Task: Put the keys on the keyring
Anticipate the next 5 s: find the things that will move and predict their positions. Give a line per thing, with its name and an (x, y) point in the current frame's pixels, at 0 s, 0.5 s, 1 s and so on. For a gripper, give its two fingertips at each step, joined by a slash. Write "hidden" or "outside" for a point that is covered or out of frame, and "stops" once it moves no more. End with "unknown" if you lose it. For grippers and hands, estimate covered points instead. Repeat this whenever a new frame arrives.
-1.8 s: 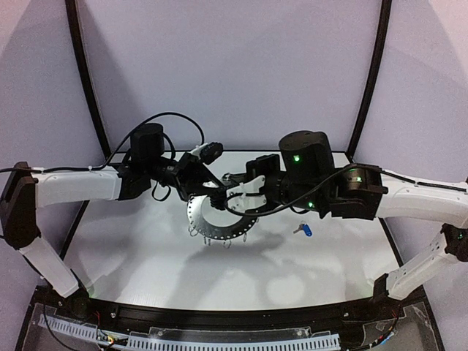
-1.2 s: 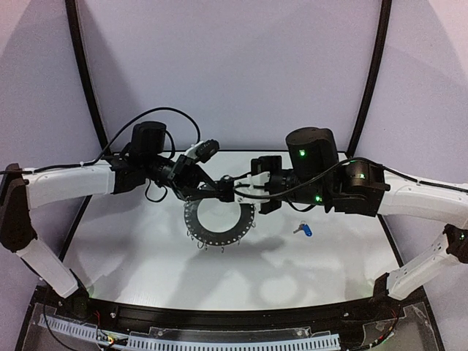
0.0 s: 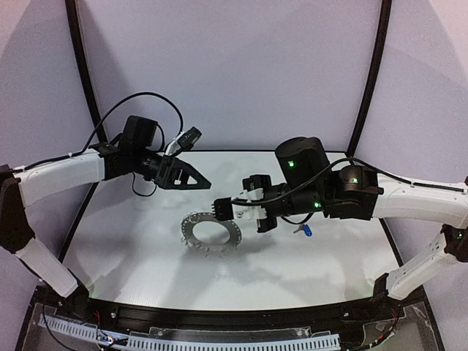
perforated metal disc with keyrings: (211, 233) (221, 229) (216, 241) (228, 247) (222, 237) (229, 243) (231, 237) (229, 232) (228, 228) (230, 223) (225, 221)
key with black tag: hidden hidden (233, 226) (236, 223) hidden (235, 219) (231, 215) (231, 209) (233, 204) stops
left gripper: (211, 184)/(210, 187) (217, 186)/(204, 194) (225, 196)/(217, 202) (227, 204)/(223, 208) (226, 210)/(223, 214) (226, 208)/(223, 211) (221, 211)/(218, 215) (221, 206)/(218, 210) (222, 199)/(220, 203) stops
right gripper: (218, 211)/(218, 214) (226, 214)/(226, 217) (227, 216)/(227, 219) (228, 216)/(228, 219) (227, 213)/(227, 216) (226, 212)/(226, 214) (223, 204)/(223, 207) (222, 198)/(223, 201) (222, 194)/(223, 196) (222, 191)/(223, 194) (223, 189)/(224, 192)

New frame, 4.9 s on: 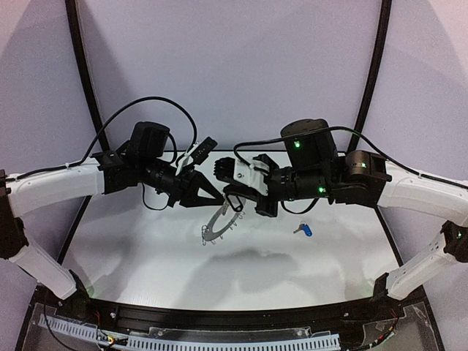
perforated metal disc with keyrings: (223, 220) (224, 213) (217, 216) (209, 226) (212, 237) (226, 247) (231, 255) (223, 250) (219, 239) (225, 226) (232, 197)
key with black tag: (233, 203) (231, 198) (224, 200) (217, 207) (219, 217) (229, 230) (232, 234) (228, 225) (230, 215) (236, 201) (241, 178)
left gripper: (224, 198)/(223, 203) (222, 191)/(221, 196) (209, 181)/(211, 191) (193, 171)/(197, 189) (193, 171)/(195, 194) (209, 180)/(202, 206) (221, 198)/(207, 222) (224, 216)/(212, 230) (220, 220)/(213, 229) (206, 202)/(203, 213) (176, 144)/(197, 155)
right gripper: (223, 189)/(224, 192) (221, 184)/(221, 187) (215, 186)/(216, 189) (210, 192)/(210, 195) (212, 203)/(213, 206) (221, 216)/(222, 219) (223, 221)/(225, 224) (219, 214)/(221, 217) (221, 206)/(222, 208) (228, 191)/(229, 194) (233, 163)/(235, 166)

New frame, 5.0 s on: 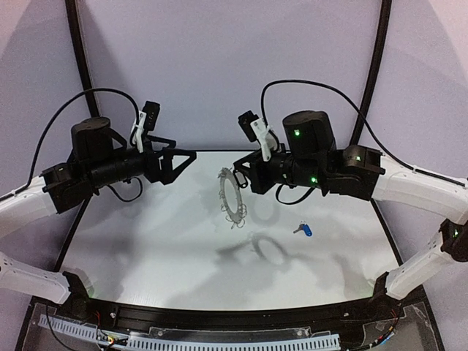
perforated metal disc with keyrings: (232, 197) (241, 182) (239, 207) (237, 228) (234, 242) (236, 237) (239, 239) (224, 239) (230, 229) (230, 215) (225, 212)
key with black tag: (241, 178) (241, 167) (243, 190) (243, 205) (241, 214) (239, 214) (239, 214) (235, 209) (250, 207) (240, 194) (231, 194)
left gripper: (175, 143)/(197, 154) (200, 151)/(219, 157) (202, 161)/(216, 177) (215, 181)/(217, 199) (234, 202)/(223, 218) (231, 202)/(223, 216) (229, 207)/(221, 222) (227, 213)/(226, 222) (237, 207)/(239, 214) (234, 193)/(236, 198) (226, 189)/(226, 195)
right gripper: (233, 163)/(235, 166) (241, 151)/(243, 154) (238, 174)/(239, 177) (236, 191)/(237, 194) (234, 202)/(235, 205) (229, 201)/(230, 204) (227, 201)/(229, 204) (226, 196)/(228, 199) (238, 195)/(239, 198) (230, 180)/(231, 183) (224, 179)/(225, 182)

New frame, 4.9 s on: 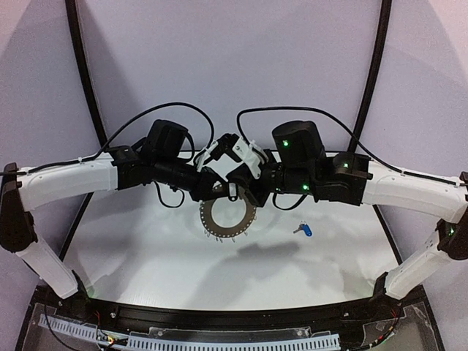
perforated metal disc with keyrings: (228, 211) (216, 216) (211, 218) (216, 219) (225, 216) (233, 207) (232, 216) (235, 214) (239, 220) (239, 225) (234, 231)
key with black tag: (233, 191) (226, 203) (225, 203) (227, 201) (231, 200) (235, 200) (237, 207) (238, 203) (241, 205) (241, 209) (236, 213)
left gripper: (228, 188)/(229, 193) (219, 194)/(220, 199) (217, 195)/(218, 200) (219, 197)/(220, 202) (219, 197)/(217, 209) (212, 192)/(209, 220) (221, 189)/(219, 213) (228, 192)/(226, 207) (232, 202)/(230, 207) (234, 206)/(231, 210) (233, 208)/(231, 212)
right gripper: (226, 175)/(227, 178) (220, 188)/(221, 191) (220, 191)/(221, 194) (222, 188)/(223, 190) (226, 186)/(227, 189) (231, 186)/(232, 189) (232, 196)/(233, 199) (233, 192)/(233, 195) (234, 192)/(234, 195) (236, 196)/(236, 199) (236, 200)/(237, 203)

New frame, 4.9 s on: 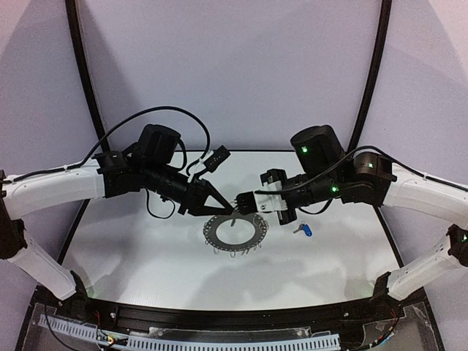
perforated metal disc with keyrings: (235, 231) (229, 230) (223, 212) (217, 193) (223, 189) (229, 186) (231, 187) (241, 172) (268, 202) (268, 212) (254, 205)
key with black tag: (236, 215) (236, 204) (228, 189) (220, 175) (221, 174) (223, 174) (223, 175) (232, 162) (253, 196) (250, 215) (238, 207)
left gripper: (234, 210)/(232, 214) (231, 201)/(229, 205) (223, 185)/(222, 189) (214, 169)/(214, 173) (216, 167)/(215, 170) (217, 164)/(217, 168) (217, 164)/(216, 167) (197, 163)/(209, 169) (148, 158)/(164, 161) (161, 165)/(179, 172) (211, 195)/(207, 215)
right gripper: (237, 200)/(238, 203) (234, 198)/(235, 201) (239, 190)/(238, 214) (244, 182)/(242, 227) (245, 179)/(242, 211) (247, 177)/(241, 196) (247, 182)/(245, 188) (254, 168)/(253, 172) (278, 197)/(278, 201) (282, 205)/(282, 209) (268, 199)/(267, 202)

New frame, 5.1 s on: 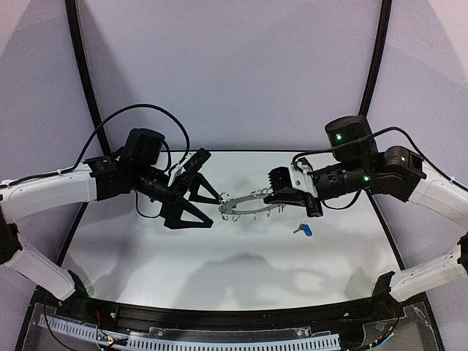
perforated metal disc with keyrings: (252, 204) (258, 178) (255, 159) (255, 152) (255, 150) (254, 154) (255, 157) (257, 147) (260, 140) stops
key with black tag: (235, 205) (257, 173) (252, 156) (251, 146) (250, 144) (250, 147) (250, 149) (255, 143) (262, 137) stops
left gripper: (222, 201)/(213, 224) (206, 174)/(213, 191) (201, 154)/(217, 164) (203, 157)/(217, 168) (202, 157)/(216, 168) (207, 158)/(220, 169) (218, 164)/(228, 173) (214, 171)/(221, 183) (230, 165)/(239, 176) (237, 167)/(248, 177) (239, 169)/(247, 177)
right gripper: (265, 198)/(264, 201) (271, 173)/(270, 176) (269, 156)/(268, 159) (270, 148)/(268, 151) (270, 147)/(269, 150) (270, 150)/(268, 153) (270, 152)/(268, 155) (271, 145)/(270, 148) (273, 139)/(272, 142) stops

